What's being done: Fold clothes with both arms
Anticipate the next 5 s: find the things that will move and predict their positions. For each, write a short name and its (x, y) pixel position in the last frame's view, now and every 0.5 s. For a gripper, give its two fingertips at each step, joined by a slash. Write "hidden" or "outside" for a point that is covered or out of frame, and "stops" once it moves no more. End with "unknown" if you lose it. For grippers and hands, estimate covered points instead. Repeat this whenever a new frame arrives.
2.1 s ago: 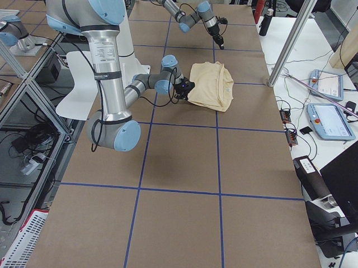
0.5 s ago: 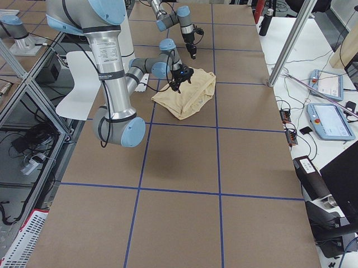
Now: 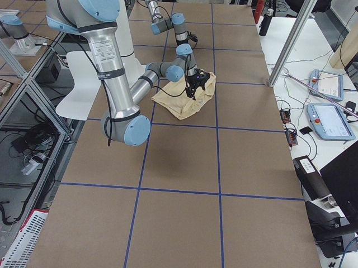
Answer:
pale yellow shirt: (186, 93) (186, 93) (186, 93) (186, 93) (186, 93) (186, 92) (189, 88) (194, 83) (206, 77) stops
robot's left gripper: (187, 64)/(188, 65) (188, 67)/(189, 68) (188, 67)/(190, 69) (188, 67)/(190, 69) (188, 68)/(189, 69) (187, 69)/(188, 70) (190, 67)/(190, 67) (208, 57)/(208, 57) (228, 59)/(228, 59) (234, 56)/(235, 58) (228, 53)/(229, 54)
robot's right gripper: (204, 91)/(195, 100) (204, 93)/(195, 102) (204, 95)/(196, 103) (204, 95)/(196, 103) (204, 95)/(196, 103) (204, 95)/(196, 104) (205, 95)/(196, 104) (205, 95)/(196, 104) (205, 92)/(196, 101) (200, 83)/(193, 92) (190, 75)/(183, 84)

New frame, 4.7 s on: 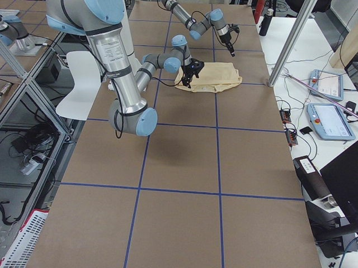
pale yellow shirt: (209, 77) (209, 77) (209, 77) (209, 77) (209, 77) (209, 77) (208, 77) (208, 77) (204, 77) (201, 78) (200, 79)
robot's left gripper: (233, 55)/(234, 57) (227, 52)/(228, 53) (227, 52)/(228, 53) (227, 52)/(228, 53) (227, 52)/(228, 53) (227, 52)/(228, 53) (227, 52)/(228, 53) (227, 50)/(228, 51) (218, 49)/(219, 50) (192, 54)/(194, 55) (174, 63)/(177, 64)
robot's right gripper: (198, 79)/(190, 88) (187, 75)/(179, 84) (185, 77)/(176, 85) (183, 80)/(176, 86) (182, 81)/(175, 87) (180, 83)/(177, 86) (178, 84)/(178, 84) (176, 82)/(176, 82) (170, 81)/(170, 81) (166, 85)/(166, 85) (166, 85)/(166, 85)

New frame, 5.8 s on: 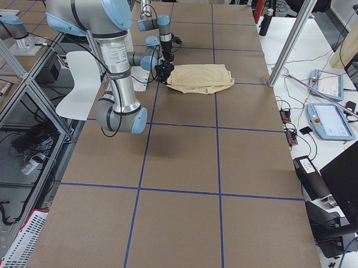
pale yellow shirt: (200, 79) (200, 79) (200, 79) (200, 79) (201, 79) (204, 78) (209, 78) (215, 77) (220, 76) (222, 75) (224, 74)
robot's left gripper: (169, 66)/(171, 67) (170, 66)/(172, 67) (171, 66)/(173, 67) (172, 67)/(172, 67) (171, 64)/(171, 64) (179, 58)/(179, 58) (202, 54)/(202, 54) (226, 55)/(226, 55) (234, 58)/(234, 58) (237, 59)/(237, 59) (237, 58)/(237, 59)
robot's right gripper: (166, 85)/(166, 85) (166, 85)/(166, 85) (166, 85)/(166, 85) (167, 85)/(166, 85) (169, 84)/(169, 84) (180, 82)/(180, 82) (205, 81)/(205, 82) (230, 84)/(230, 84) (235, 86)/(235, 86) (237, 86)/(237, 86) (240, 84)/(237, 88)

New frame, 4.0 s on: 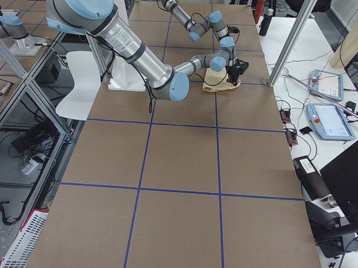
robot's left gripper: (233, 58)/(233, 58) (237, 59)/(237, 59) (237, 59)/(237, 59) (240, 50)/(243, 51) (231, 37)/(232, 40) (223, 11)/(220, 16) outside outside outside outside outside
robot's right gripper: (235, 86)/(235, 86) (237, 86)/(237, 86) (240, 84)/(237, 88) (247, 79)/(240, 88) (245, 101)/(240, 112) (241, 128)/(242, 143) (222, 152)/(226, 170) (207, 151)/(211, 169) (200, 156)/(203, 174) stops

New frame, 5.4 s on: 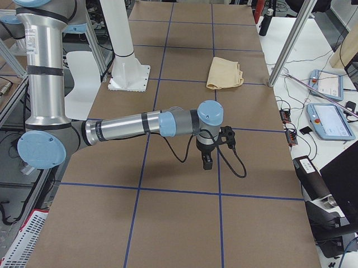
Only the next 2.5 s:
robot's right gripper: (202, 149)/(206, 167) (208, 145)/(212, 163) (209, 144)/(214, 162) (208, 143)/(212, 161) stops

